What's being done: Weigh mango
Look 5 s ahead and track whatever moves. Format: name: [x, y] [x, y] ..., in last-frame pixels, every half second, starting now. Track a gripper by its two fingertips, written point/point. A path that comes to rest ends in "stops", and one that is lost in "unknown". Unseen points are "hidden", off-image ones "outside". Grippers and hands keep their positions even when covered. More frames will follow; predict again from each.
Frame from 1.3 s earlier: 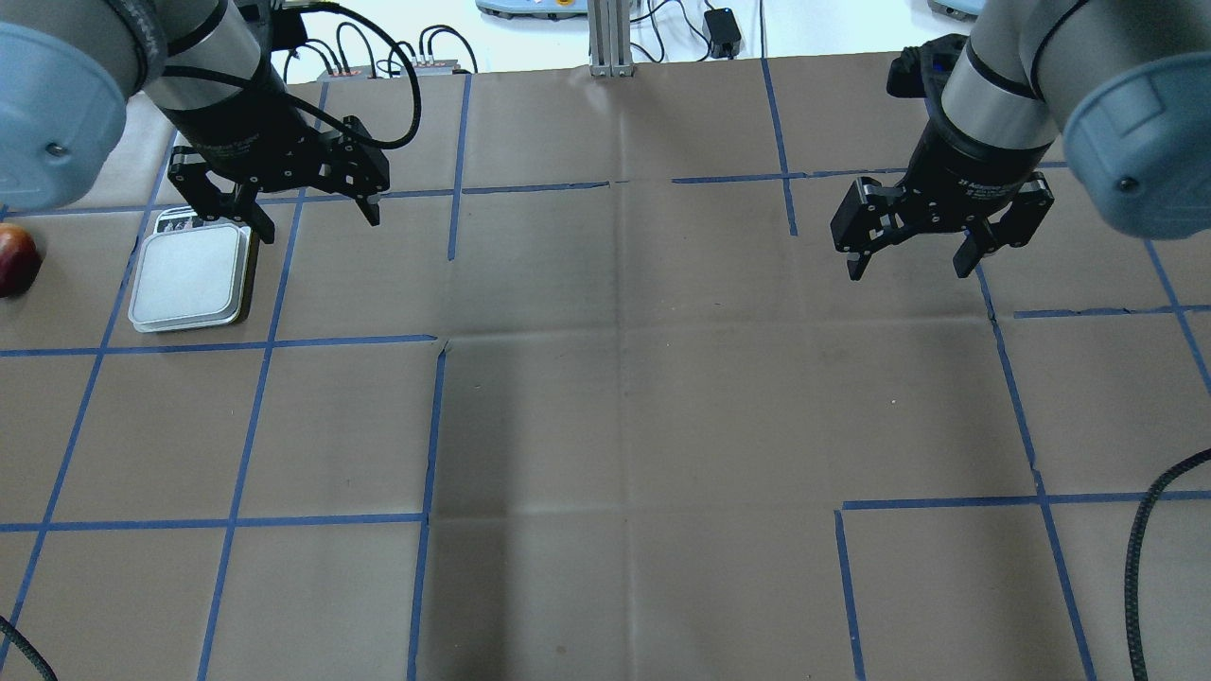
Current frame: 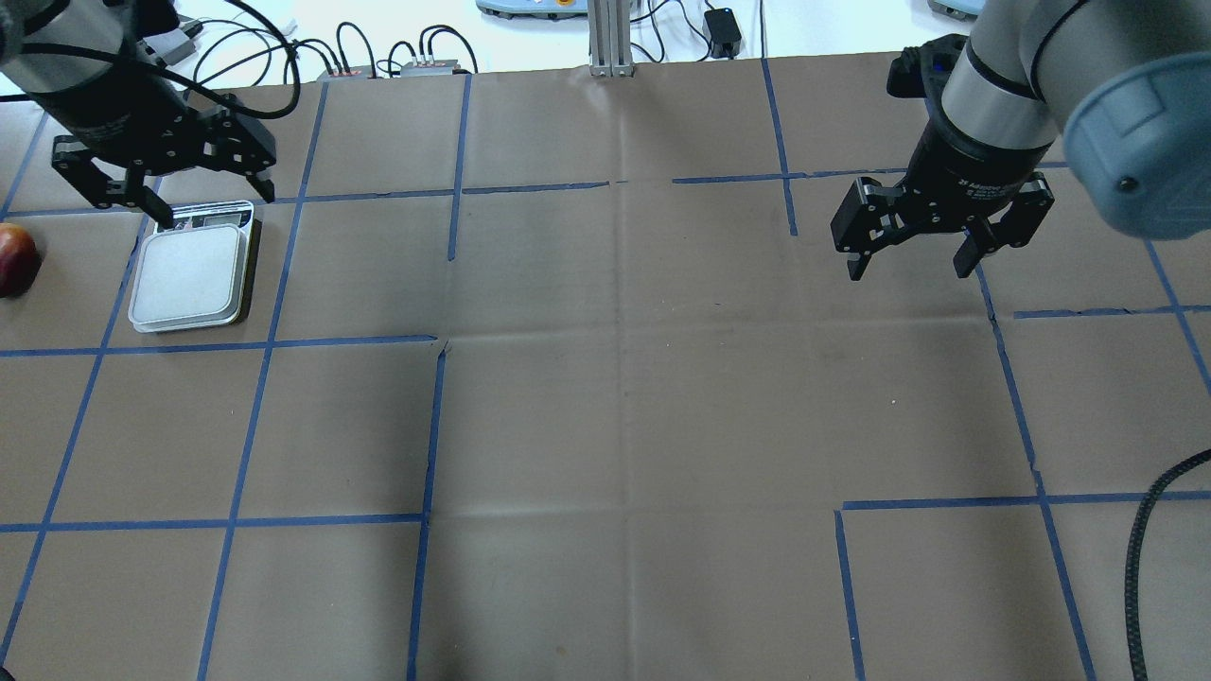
red mango: [11, 259] [11, 259] [11, 259] [11, 259] [11, 259] [11, 259] [7, 249] [0, 224] [39, 215] [125, 240] [169, 260]
robot's left gripper: [176, 222]/[268, 198] [6, 200]/[95, 183] outside outside outside outside/[20, 274] outside/[22, 279] outside [1, 237]/[45, 231] [129, 272]/[172, 262] [148, 281]/[193, 272]

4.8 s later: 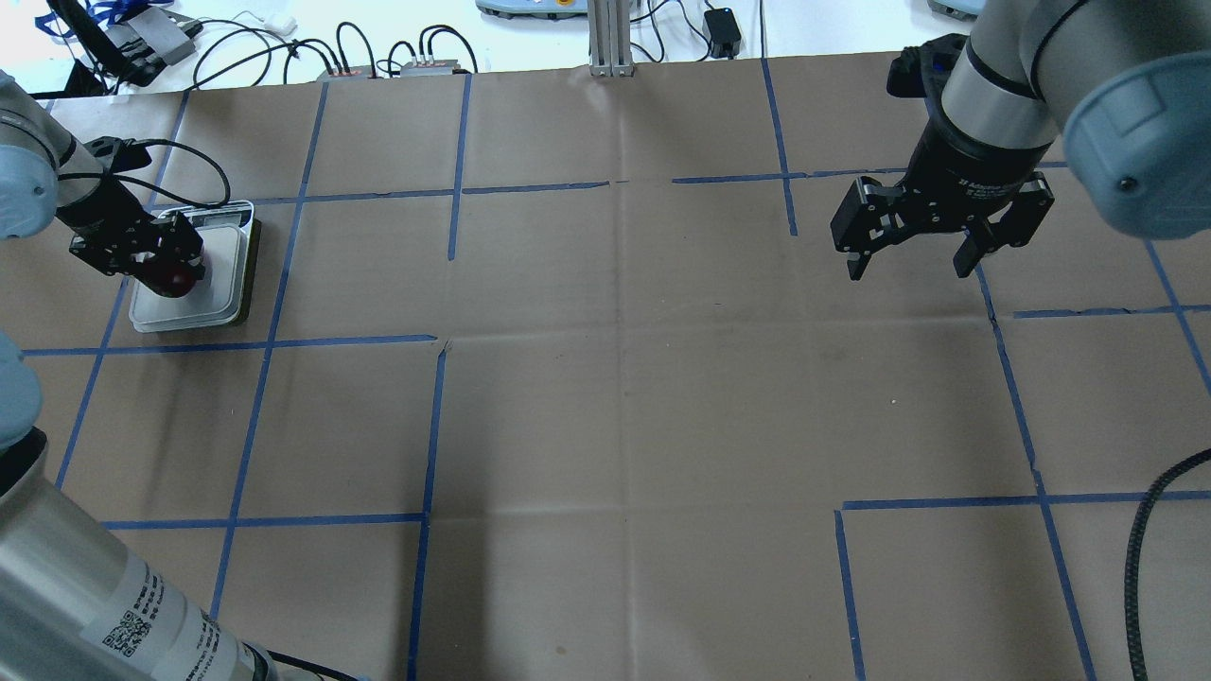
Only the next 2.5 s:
robot's left gripper: [157, 285]/[199, 276] [98, 257]/[166, 248] [95, 230]/[177, 216] [219, 225]/[310, 204] [314, 233]/[405, 214] [307, 236]/[397, 221]

